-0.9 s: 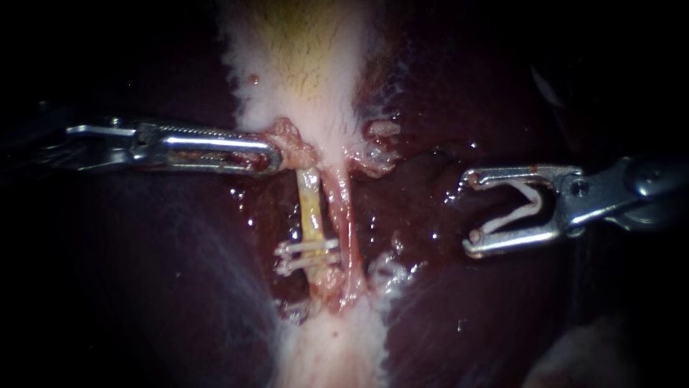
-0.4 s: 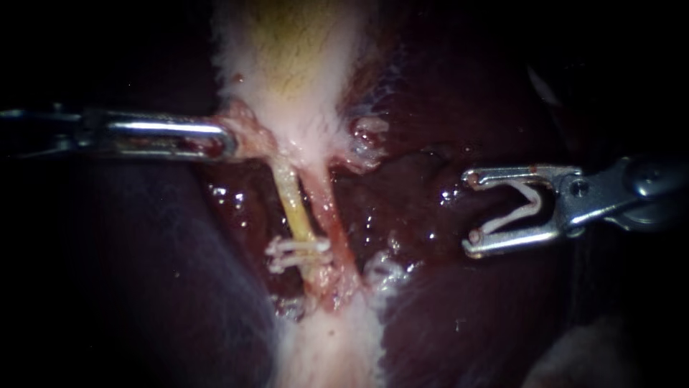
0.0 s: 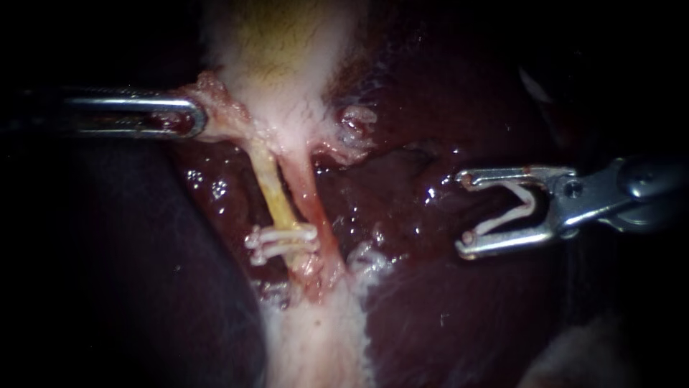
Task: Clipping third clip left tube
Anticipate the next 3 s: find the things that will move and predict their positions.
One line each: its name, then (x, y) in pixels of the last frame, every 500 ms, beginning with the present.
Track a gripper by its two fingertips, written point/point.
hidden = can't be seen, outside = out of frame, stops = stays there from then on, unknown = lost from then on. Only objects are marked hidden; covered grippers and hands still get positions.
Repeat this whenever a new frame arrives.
white surgical clip: (506, 207) (411, 217) (335, 214) (306, 198) (287, 192) (277, 195) (270, 196)
right gripper: (459, 179)/(460, 248) (367, 192)/(355, 262) (303, 193)/(291, 252) (276, 181)/(265, 234) (256, 177)/(246, 229) (241, 179)/(230, 233) (231, 180)/(221, 235)

